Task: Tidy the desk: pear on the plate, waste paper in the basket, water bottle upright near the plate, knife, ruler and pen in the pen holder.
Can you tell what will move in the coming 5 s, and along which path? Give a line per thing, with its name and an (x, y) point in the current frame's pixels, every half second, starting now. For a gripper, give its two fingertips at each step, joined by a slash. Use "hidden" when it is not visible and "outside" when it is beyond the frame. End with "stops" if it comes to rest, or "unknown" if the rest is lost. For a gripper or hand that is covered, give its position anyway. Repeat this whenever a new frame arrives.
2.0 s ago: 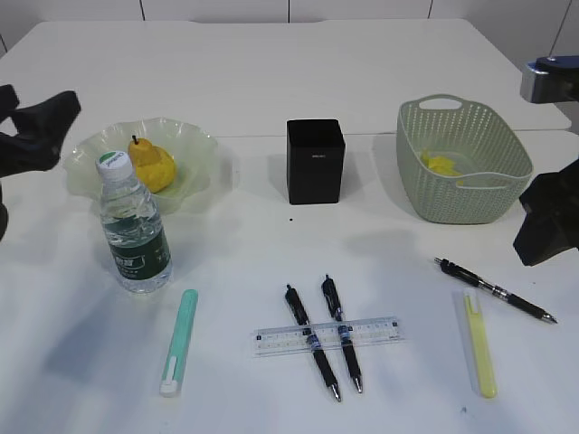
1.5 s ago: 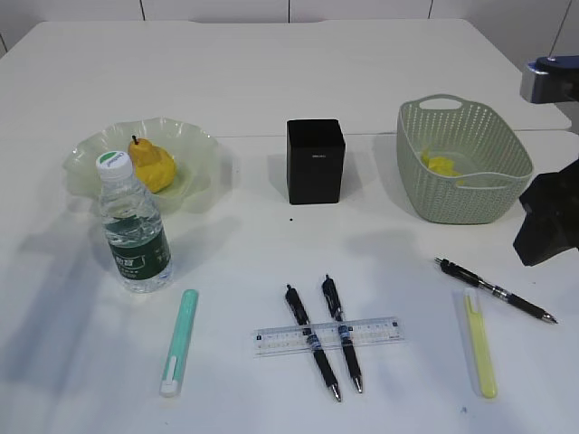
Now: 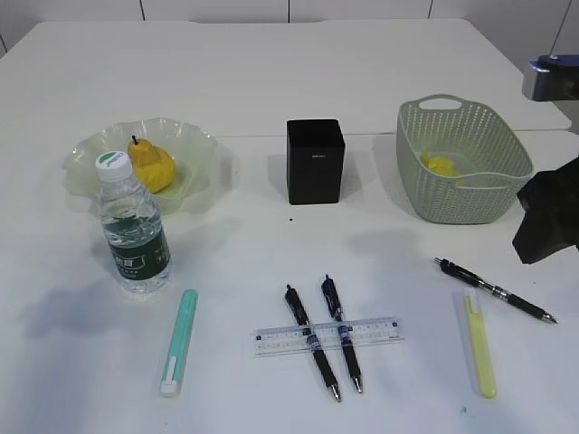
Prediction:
yellow utility knife: (479, 344) (479, 344) (479, 344) (479, 344) (479, 344) (479, 344) (482, 327) (484, 307) (487, 287) (419, 174) (365, 104)
robot's right gripper: (525, 254)/(574, 245) (489, 286)/(537, 284) (455, 293)/(499, 294) (448, 295)/(491, 296) (459, 290)/(501, 291) (453, 308)/(495, 310) (458, 313)/(486, 315) (465, 314)/(476, 314) (464, 257)/(476, 256) (418, 119)/(428, 119) (345, 73)/(355, 71)

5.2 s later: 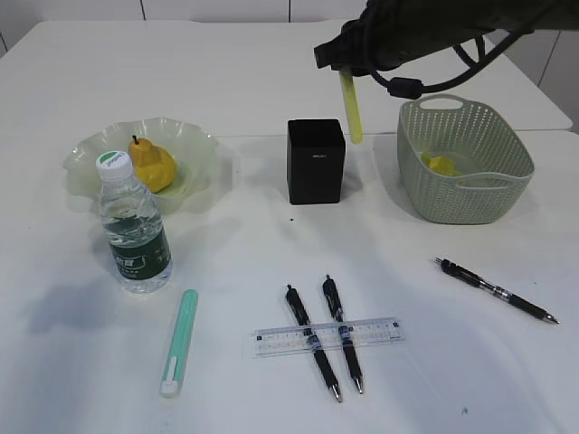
yellow utility knife: (349, 95) (330, 69) (313, 102) (303, 141) (301, 149) stops
robot's left gripper: outside outside outside outside outside outside outside outside outside outside/(10, 258) (10, 324)/(77, 324)
robot's right gripper: (337, 62)/(347, 59) (321, 35)/(331, 33) (305, 67)/(314, 64) (299, 93)/(315, 89) (297, 97)/(315, 93) (327, 104)/(347, 101) (398, 160)/(422, 155) (470, 296)/(493, 285) (464, 289)/(487, 278) stops

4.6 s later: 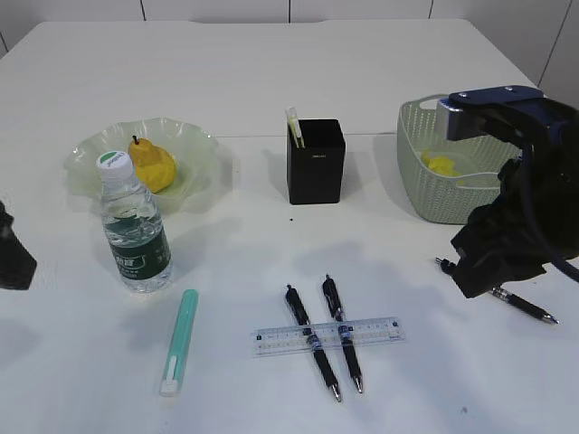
mint green utility knife: (179, 342) (179, 342) (179, 342) (179, 342) (179, 342) (179, 342) (179, 342) (179, 342) (177, 320) (163, 260) (152, 211)
robot's left gripper: outside/(17, 276) (26, 328)/(92, 329) (101, 349)/(160, 347) (133, 364)/(187, 360) (147, 371)/(199, 368) (152, 376)/(194, 374) (155, 383)/(183, 381) (163, 383)/(176, 382) (163, 367)/(175, 367) (132, 318)/(145, 320) (105, 239)/(117, 245)
robot's right gripper: (463, 287)/(487, 277) (463, 287)/(486, 277) (463, 286)/(486, 276) (462, 286)/(485, 275) (461, 284)/(484, 273) (461, 282)/(484, 272) (461, 282)/(484, 271) (461, 282)/(484, 271) (461, 282)/(484, 271) (461, 282)/(484, 271) (424, 275)/(448, 268)

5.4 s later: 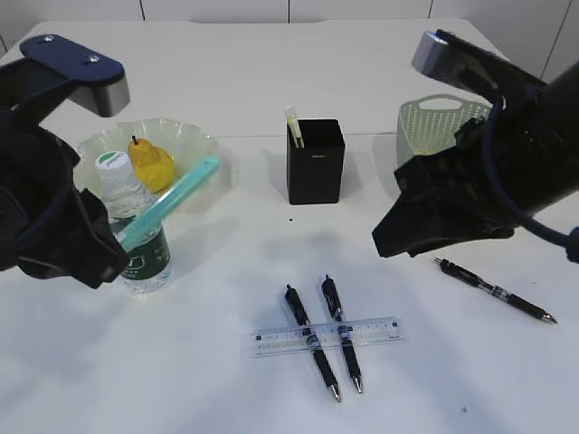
mint green utility knife: (157, 212) (194, 231) (214, 213) (233, 195) (244, 196) (239, 196) (242, 197) (252, 195) (258, 193) (257, 192) (258, 181)
robot's left gripper: (103, 260)/(113, 268) (134, 282)/(143, 291) (161, 269)/(170, 276) (184, 240)/(193, 248) (195, 242)/(204, 250) (181, 242)/(189, 250) (185, 246)/(193, 253) (197, 246)/(206, 254) (206, 240)/(216, 247) (207, 240)/(216, 246) (205, 235)/(221, 246)
robot's right gripper: (379, 247)/(402, 246) (307, 153)/(329, 169) (267, 123)/(291, 155) (266, 115)/(290, 149) (262, 103)/(285, 140) (269, 137)/(295, 169) (284, 139)/(310, 167) (280, 136)/(306, 165) (284, 141)/(301, 162) (286, 143)/(291, 150) (286, 145)/(290, 150)

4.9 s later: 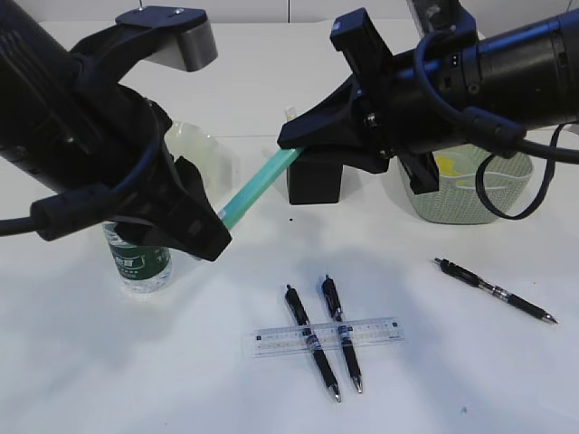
mint green utility knife: (255, 189) (268, 154) (280, 120) (283, 81) (283, 59) (284, 53) (283, 49) (277, 42) (273, 40) (269, 40) (266, 40)
robot's left gripper: (207, 239)/(217, 246) (193, 224)/(225, 248) (175, 161)/(208, 185) (183, 183)/(217, 206) (185, 181)/(221, 197) (192, 128)/(231, 143) (206, 105)/(242, 121) (233, 83)/(269, 96) (232, 50)/(268, 58) (246, 61)/(279, 66) (244, 58)/(278, 62)
robot's right gripper: (285, 143)/(290, 149) (286, 145)/(290, 150) (309, 87)/(312, 94) (336, 33)/(339, 41) (338, 19)/(340, 27) (341, 15)/(343, 24) (342, 10)/(344, 19) (338, 5)/(339, 14) (333, 8)/(334, 17) (327, 6)/(328, 15) (327, 5)/(328, 14)

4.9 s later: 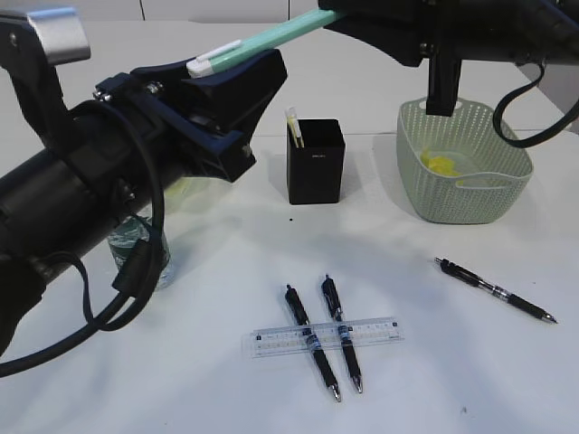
mint green utility knife: (266, 40) (266, 40) (266, 40) (267, 42) (267, 42) (251, 32) (269, 39) (286, 46) (299, 56) (307, 68) (312, 80)
robot's left gripper: (246, 61)/(279, 65) (235, 35)/(268, 38) (239, 43)/(271, 46) (256, 46)/(270, 48) (258, 46)/(269, 47) (241, 41)/(252, 41) (242, 42)/(252, 42) (277, 51)/(287, 52) (276, 51)/(286, 51) (299, 61)/(309, 62) (318, 80)/(327, 81)
robot's right gripper: (327, 5)/(328, 14) (326, 5)/(327, 14) (325, 5)/(326, 14) (325, 4)/(326, 13) (325, 2)/(326, 16) outside/(322, 29) (348, 14)/(359, 54) (398, 143)/(421, 158) (474, 194)/(503, 196) (517, 224)/(546, 220) (523, 228)/(553, 222)

